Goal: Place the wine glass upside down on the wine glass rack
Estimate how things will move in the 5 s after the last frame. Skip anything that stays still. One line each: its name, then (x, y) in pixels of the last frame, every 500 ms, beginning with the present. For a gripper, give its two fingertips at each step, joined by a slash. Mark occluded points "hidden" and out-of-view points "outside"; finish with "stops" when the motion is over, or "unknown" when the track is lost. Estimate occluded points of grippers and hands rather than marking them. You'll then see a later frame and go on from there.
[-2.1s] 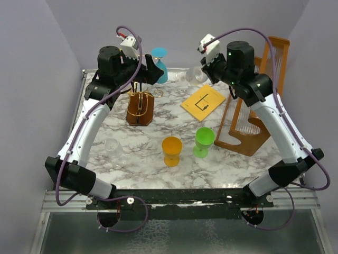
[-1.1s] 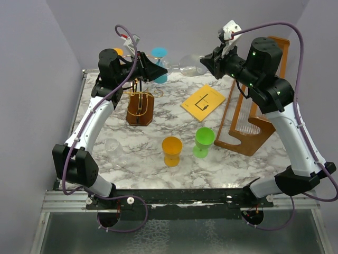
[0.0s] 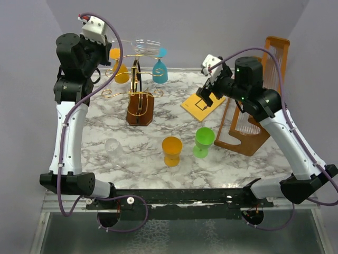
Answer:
clear wine glass: (142, 47) (104, 47) (83, 56) hidden hidden (117, 77) (121, 78) (121, 78) hidden hidden hidden
robot's left gripper: (108, 43)/(109, 43) (69, 43)/(70, 44) (65, 51)/(66, 52) (82, 60)/(83, 60) (95, 60)/(95, 61) (109, 58)/(110, 59) (117, 62)/(117, 62) (112, 61)/(112, 61) (109, 66)/(109, 66) (106, 69)/(106, 69) (105, 68)/(105, 69)
robot's right gripper: (196, 93)/(209, 73) (194, 120)/(201, 101) (193, 126)/(199, 106) (193, 127)/(198, 107) stops

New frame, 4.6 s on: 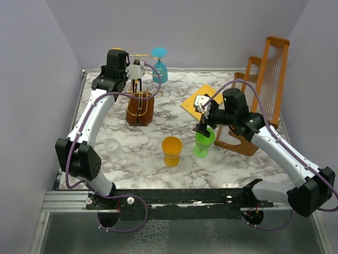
orange wine glass: (172, 150) (172, 150) (172, 150) (172, 150) (172, 150) (172, 150) (172, 150) (172, 150) (172, 150) (175, 144) (184, 127)
robot's left gripper: (105, 69)/(105, 69) (105, 69)/(105, 69) (105, 66)/(106, 66) (109, 68)/(110, 69) (110, 71)/(111, 71) (114, 70)/(115, 73) (114, 66)/(117, 76) (108, 52)/(130, 66) (109, 65)/(131, 75) (108, 69)/(130, 79) (108, 70)/(130, 81)
robot's right gripper: (193, 129)/(198, 109) (193, 129)/(198, 109) (193, 129)/(198, 109) (193, 129)/(198, 110) (193, 129)/(198, 110) (193, 129)/(198, 110) (193, 129)/(198, 110) (182, 126)/(184, 107) (175, 149)/(174, 131) (173, 146)/(172, 138) (173, 140)/(172, 139)

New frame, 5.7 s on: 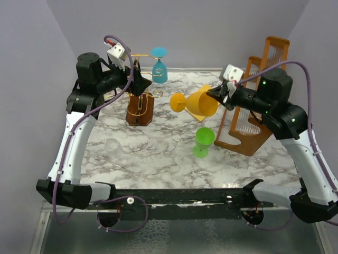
orange wine glass: (196, 103) (203, 81) (196, 80) (193, 82) (186, 83) (158, 70) (114, 69) (78, 79) (86, 89) (98, 94) (111, 94)
robot's left gripper: (135, 71)/(151, 81) (150, 66)/(161, 72) (164, 76)/(171, 80) (170, 80)/(172, 82) (169, 79)/(169, 79) (135, 57)/(135, 57) (90, 53)/(91, 53) (59, 72)/(59, 73) (70, 81)/(70, 82) (95, 80)/(95, 81) (107, 79)/(107, 79)
robot's right gripper: (207, 92)/(208, 91) (219, 70)/(220, 69) (211, 70)/(212, 69) (207, 72)/(208, 71) (201, 81)/(213, 63) (208, 89)/(223, 65) (200, 120)/(206, 98) (197, 126)/(201, 104) stops

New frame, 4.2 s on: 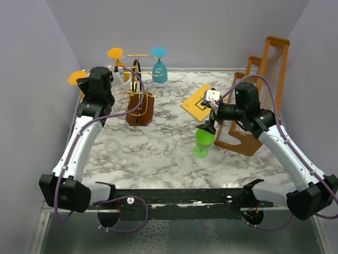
orange wine glass: (89, 93) (102, 94) (115, 95) (118, 102) (117, 108) (116, 108) (114, 107) stops
robot's left gripper: (79, 80)/(80, 81) (101, 80)/(101, 80) (109, 78)/(109, 78) (113, 84)/(113, 85) (112, 89)/(113, 90) (110, 89)/(110, 90) (106, 89)/(106, 90) stops

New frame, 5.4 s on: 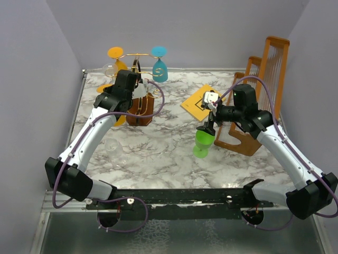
clear wine glass: (115, 151) (115, 151) (115, 151) (115, 151) (115, 151) (115, 151) (115, 151) (115, 151) (119, 150) (143, 141) (161, 103)
robot's left gripper: (106, 90)/(106, 91) (108, 89)/(109, 91) (110, 87)/(112, 91) (114, 86)/(118, 93) (118, 97)/(126, 113) (107, 125)/(117, 137) (105, 131)/(114, 141) (107, 138)/(113, 145) (113, 142)/(113, 142) (136, 129)/(136, 130) (157, 87)/(157, 88)
robot's right gripper: (197, 128)/(201, 106) (197, 127)/(201, 106) (196, 127)/(201, 106) (196, 127)/(201, 106) (196, 127)/(201, 106) (196, 127)/(201, 106) (196, 127)/(201, 106) (196, 128)/(201, 107) (196, 128)/(201, 108) (194, 120)/(200, 100) (192, 88)/(206, 72)

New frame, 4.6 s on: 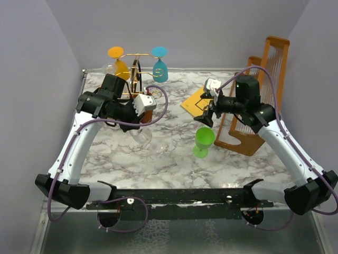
clear wine glass: (146, 139) (164, 97) (176, 68) (175, 66) (175, 65) (184, 65) (188, 67) (186, 72) (176, 81) (169, 80) (161, 75)
robot's left gripper: (140, 126)/(140, 127) (159, 80)/(159, 81) (162, 61)/(163, 62) (162, 60)/(163, 61) (162, 59)/(163, 60) (155, 63)/(165, 71) (135, 59)/(153, 74) (122, 60)/(144, 75) (108, 60)/(132, 72) (98, 59)/(123, 70) (95, 59)/(121, 69)
robot's right gripper: (194, 117)/(200, 97) (193, 85)/(207, 69) (196, 73)/(209, 66) (198, 70)/(203, 67) (199, 67)/(200, 67) (208, 67)/(210, 67) (215, 61)/(216, 61) (210, 59)/(211, 57) (191, 64)/(192, 62) (179, 63)/(179, 61) (169, 54)/(168, 53)

